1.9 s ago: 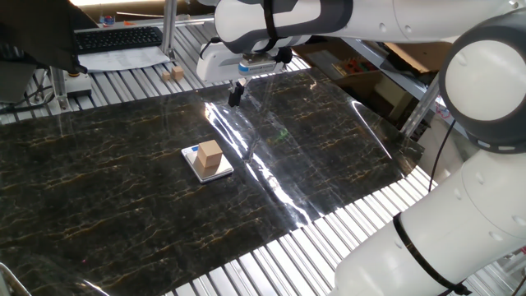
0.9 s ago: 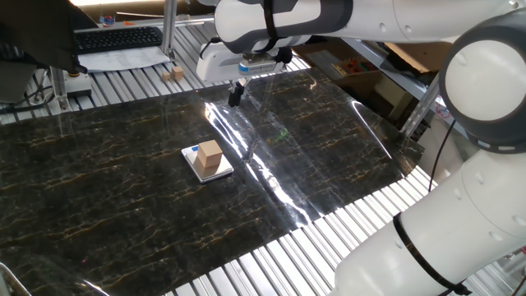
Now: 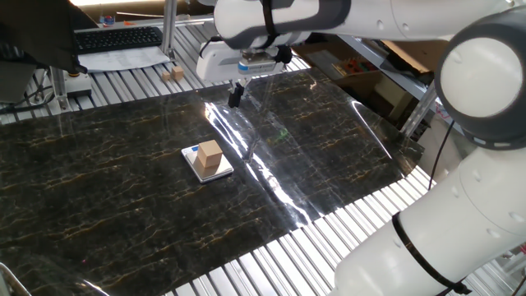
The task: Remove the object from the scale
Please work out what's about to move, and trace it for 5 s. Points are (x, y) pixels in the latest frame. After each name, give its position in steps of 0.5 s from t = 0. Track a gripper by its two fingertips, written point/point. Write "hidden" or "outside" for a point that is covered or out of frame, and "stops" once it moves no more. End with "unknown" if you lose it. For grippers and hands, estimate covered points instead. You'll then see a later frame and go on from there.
gripper: (233, 107)/(233, 107) (233, 107)/(233, 107) (233, 107)/(233, 107) (233, 107)/(233, 107) (233, 107)/(233, 107) (233, 107)/(233, 107) (233, 107)/(233, 107) (233, 107)/(233, 107) (230, 110)/(230, 110) (224, 117)/(224, 117) (220, 125)/(220, 125)

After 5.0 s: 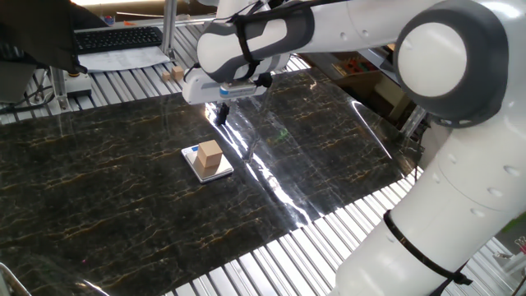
gripper: (220, 125)/(220, 125) (218, 131)/(218, 131) (215, 128)/(215, 128) (215, 127)/(215, 127) (215, 128)/(215, 128) (215, 128)/(215, 128) (215, 128)/(215, 128) (215, 128)/(215, 128) (229, 125)/(201, 131) (226, 128)/(198, 134) (218, 136)/(190, 143)

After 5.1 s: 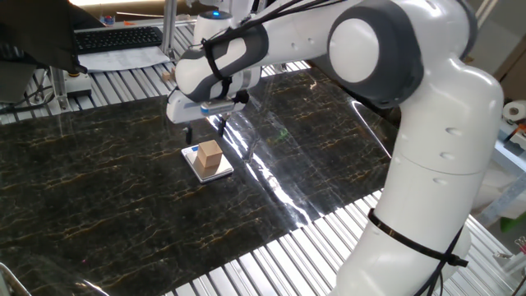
gripper: (218, 137)/(191, 144) (220, 144)/(193, 151) (222, 149)/(195, 156) (224, 149)/(198, 157) (223, 151)/(197, 158) (222, 151)/(197, 159) (222, 151)/(197, 159) (222, 151)/(197, 159) (217, 152)/(202, 156) stops

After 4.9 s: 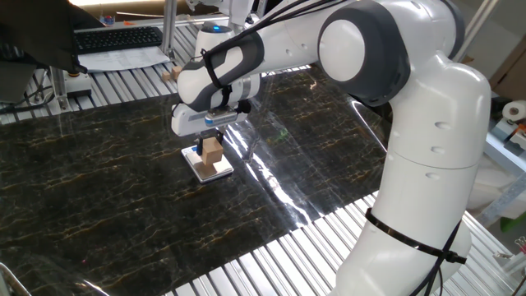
wooden cube: (211, 150) (212, 150) (215, 146) (218, 145) (221, 143) (227, 138) (238, 136) (244, 138) (244, 141) stops
gripper: (216, 151)/(202, 155) (217, 150)/(202, 154) (220, 146)/(206, 150) (224, 144)/(209, 148) (224, 141)/(209, 145) (231, 137)/(217, 141) (244, 132)/(231, 137) (247, 135)/(235, 140) (247, 141)/(235, 146) stops

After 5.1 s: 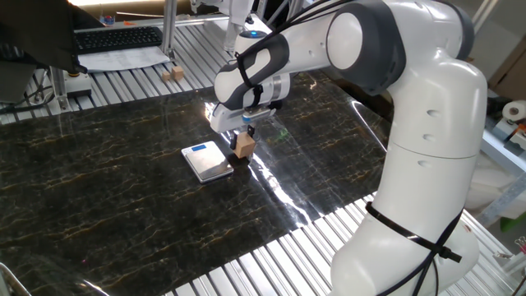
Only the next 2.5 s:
gripper: (247, 144)/(235, 149) (247, 144)/(235, 149) (247, 144)/(235, 149) (251, 143)/(231, 150) (250, 137)/(227, 144) (250, 128)/(226, 135)

